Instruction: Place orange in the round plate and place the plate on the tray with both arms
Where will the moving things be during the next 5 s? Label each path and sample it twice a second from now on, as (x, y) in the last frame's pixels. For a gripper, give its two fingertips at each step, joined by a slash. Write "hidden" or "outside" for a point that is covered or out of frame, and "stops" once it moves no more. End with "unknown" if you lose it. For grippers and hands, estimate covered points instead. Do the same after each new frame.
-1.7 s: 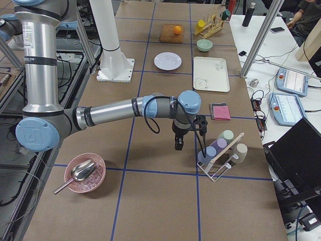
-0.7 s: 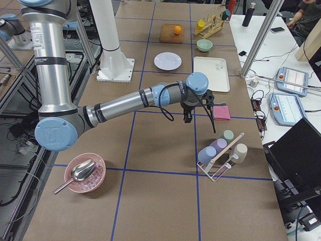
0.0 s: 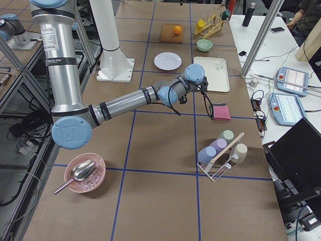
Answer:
orange: (177, 30) (177, 30) (177, 30) (177, 30) (177, 30) (177, 30) (177, 31) (177, 31) (177, 33) (178, 37) (174, 44)
left gripper: (181, 103)/(185, 103) (172, 95)/(176, 95) (165, 87)/(168, 87) (159, 80)/(162, 81) (156, 75)/(158, 77) (155, 72)/(156, 75) (154, 71)/(155, 74) (154, 70)/(154, 73) (155, 69)/(155, 72) (157, 67)/(158, 70) (160, 67)/(160, 70)
right gripper: outside outside (181, 14)/(181, 12) (180, 21)/(180, 19) (179, 27)/(179, 24) (178, 31)/(178, 27) (178, 32)/(178, 28) (179, 32)/(178, 28) (180, 35)/(179, 31) (181, 40)/(179, 35) (178, 46)/(174, 42)

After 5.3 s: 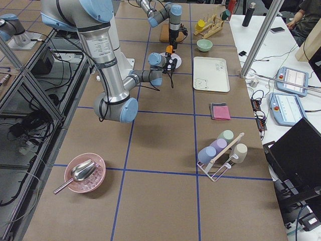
orange: (170, 49) (169, 54) (167, 58) (167, 59) (166, 58) (165, 58) (172, 55) (181, 51) (189, 47) (208, 51) (211, 56)
white round plate: (168, 61) (168, 61) (168, 61) (168, 61) (168, 60) (168, 60) (174, 56) (180, 52) (186, 48) (204, 51) (207, 57)
left gripper: (161, 67)/(161, 70) (160, 66)/(160, 69) (159, 66)/(159, 68) (159, 65)/(159, 68) (159, 65)/(159, 67) (159, 64)/(159, 66) (164, 60)/(165, 62) (171, 56)/(171, 58) (177, 51)/(178, 53) (193, 52)/(194, 54) (196, 57)/(197, 59)
right gripper: (174, 50)/(170, 47) (173, 54)/(169, 51) (171, 57)/(168, 55) (173, 54)/(170, 51) (176, 48)/(173, 45) (180, 42)/(177, 39) (182, 36)/(180, 32) (184, 29)/(183, 26) (186, 23)/(186, 20) stops

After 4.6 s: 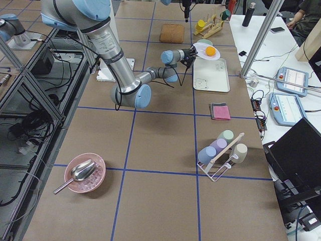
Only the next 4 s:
orange: (211, 51) (211, 57) (211, 63) (212, 68) stops
white round plate: (206, 51) (207, 58) (208, 64) (208, 69) stops
left gripper: (196, 52)/(196, 54) (196, 58)/(197, 60) (197, 63)/(197, 65) (197, 68)/(197, 70) (191, 71)/(193, 72) (185, 73)/(188, 74) (191, 85)/(194, 85) (196, 100)/(198, 100) (180, 130)/(183, 130)
right gripper: (187, 23)/(187, 20) (187, 23)/(187, 20) (187, 23)/(187, 20) (187, 23)/(187, 20) (187, 22)/(187, 19) (187, 22)/(187, 19) (186, 19)/(186, 16) (185, 15)/(185, 13) (181, 8)/(181, 6)

